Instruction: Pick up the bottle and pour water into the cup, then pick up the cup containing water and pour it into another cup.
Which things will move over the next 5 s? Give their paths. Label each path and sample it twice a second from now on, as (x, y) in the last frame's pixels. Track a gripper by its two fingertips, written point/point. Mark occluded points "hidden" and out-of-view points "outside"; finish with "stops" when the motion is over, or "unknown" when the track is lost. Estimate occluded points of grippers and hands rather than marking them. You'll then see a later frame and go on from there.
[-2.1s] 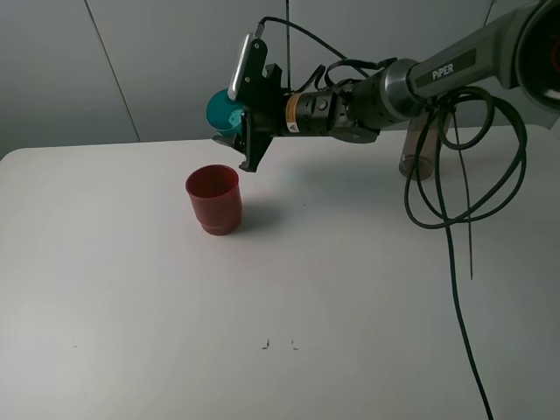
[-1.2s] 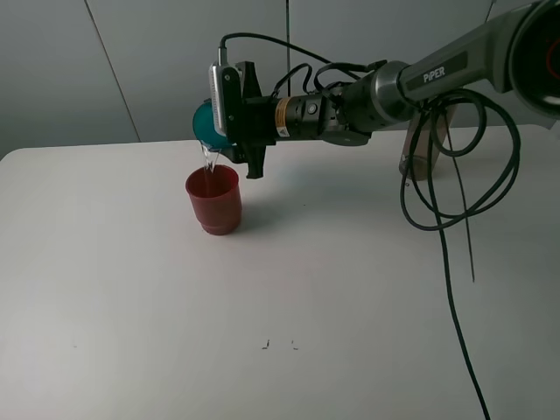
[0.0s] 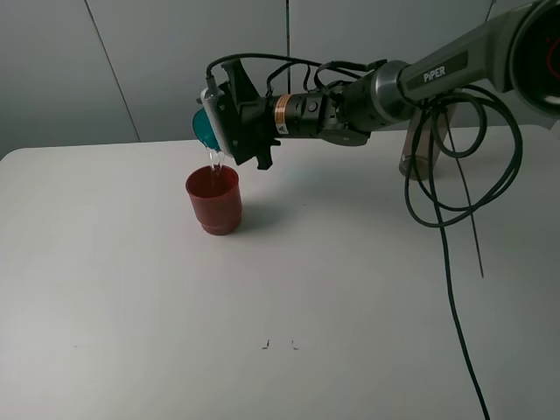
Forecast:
teal translucent cup: (213, 124) (207, 118) (200, 111) (194, 107) (191, 112) (208, 85) (290, 100) (350, 129) (355, 158) (353, 165) (354, 163)
black robot gripper: (220, 147)/(198, 101) (216, 139)/(188, 98) (211, 131)/(178, 94) (206, 127)/(170, 91) (196, 134)/(172, 87) (193, 112)/(216, 67) (261, 106)/(307, 91) (320, 129)/(369, 122) (328, 158)/(373, 149) (327, 161)/(373, 157) (328, 158)/(374, 156)

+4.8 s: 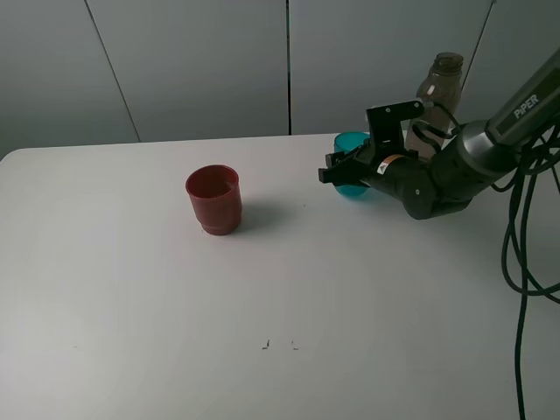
black robot gripper: (327, 158)/(374, 157) (329, 158)/(376, 156) (324, 162)/(380, 156) (320, 163)/(381, 155) (326, 157)/(384, 149) (348, 142)/(403, 131) outside outside outside outside outside

